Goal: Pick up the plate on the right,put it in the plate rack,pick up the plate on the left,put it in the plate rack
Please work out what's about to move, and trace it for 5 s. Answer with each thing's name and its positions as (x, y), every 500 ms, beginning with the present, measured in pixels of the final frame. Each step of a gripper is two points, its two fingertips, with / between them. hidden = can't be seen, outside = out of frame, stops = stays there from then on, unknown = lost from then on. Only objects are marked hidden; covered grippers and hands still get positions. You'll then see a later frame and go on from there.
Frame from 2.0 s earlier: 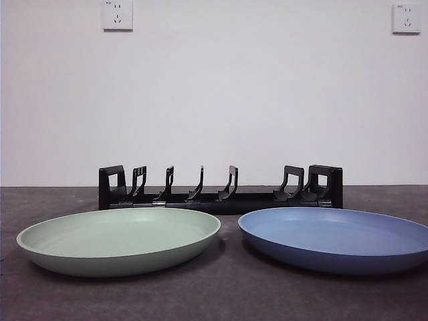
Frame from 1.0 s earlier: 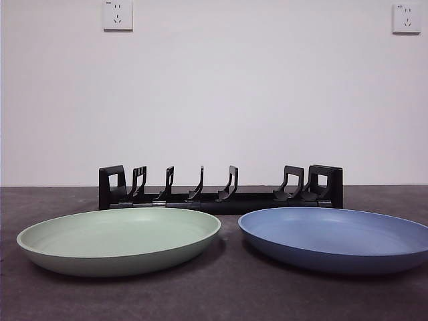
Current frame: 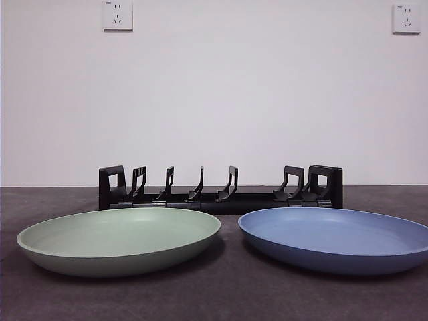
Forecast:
blue plate: (336, 241) (336, 241) (336, 241) (336, 241) (336, 241) (336, 241) (336, 240) (330, 211) (271, 52) (241, 31) (235, 34)
left gripper: outside outside outside outside outside (94, 9)/(124, 0) (103, 12)/(132, 0) (137, 2)/(165, 0) (150, 16)/(176, 0) (162, 42)/(182, 4) (171, 33)/(176, 20)
right gripper: outside outside outside (379, 145)/(427, 152) (377, 195)/(427, 202) (387, 221)/(427, 229) (401, 234)/(418, 237) (397, 192)/(406, 194) (346, 44)/(355, 53) (315, 37)/(324, 46) (308, 42)/(316, 53)

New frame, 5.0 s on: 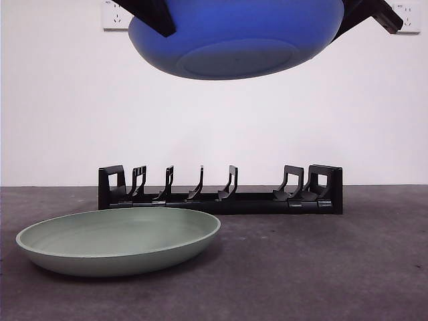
blue plate: (236, 33) (198, 45) (182, 26) (169, 87) (161, 130) (158, 151) (161, 153) stops
left gripper: (171, 33)/(177, 20) (171, 33)/(174, 24) outside (176, 87)/(171, 82) (175, 105)/(170, 101) (174, 130)/(166, 127) (167, 114)/(150, 119) (142, 35)/(124, 45) outside outside outside
right gripper: (309, 44)/(317, 54) (278, 0)/(304, 32) outside outside outside outside outside outside (209, 134)/(251, 148) (200, 200)/(243, 209) (207, 232)/(241, 236)

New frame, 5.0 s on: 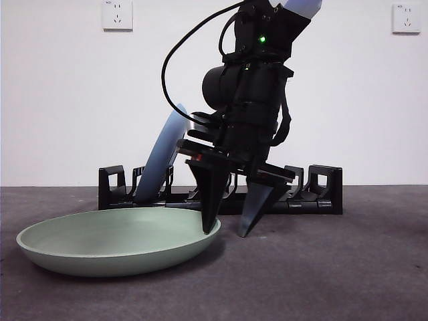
green plate: (119, 241) (118, 242) (205, 118) (217, 77) (217, 69) (224, 72) (231, 81) (255, 21) (231, 80) (224, 124) (225, 146)
left gripper: outside (66, 17)/(101, 1) (103, 67)/(145, 58) (163, 108)/(186, 72) (173, 95)/(178, 75) (181, 88)/(184, 72) (200, 86)/(202, 74) outside (251, 63)/(244, 60) (243, 110)/(237, 108) (246, 135)/(239, 132)
right gripper: (207, 232)/(242, 236) (205, 228)/(212, 229) (274, 107)/(281, 107) (292, 65)/(298, 68) (292, 56)/(299, 60) (297, 50)/(307, 57) (285, 41)/(314, 59) outside outside outside outside

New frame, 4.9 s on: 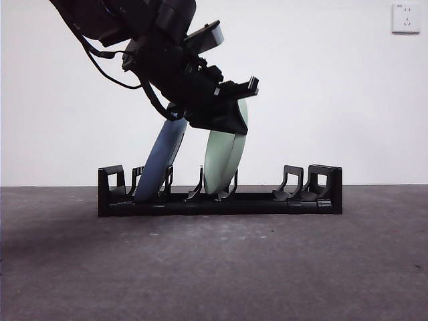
green plate: (225, 145) (226, 149) (228, 152) stops
left gripper: (246, 132)/(239, 130) (243, 146)/(236, 142) (244, 151)/(230, 149) (219, 59)/(201, 65) outside outside outside outside outside outside outside

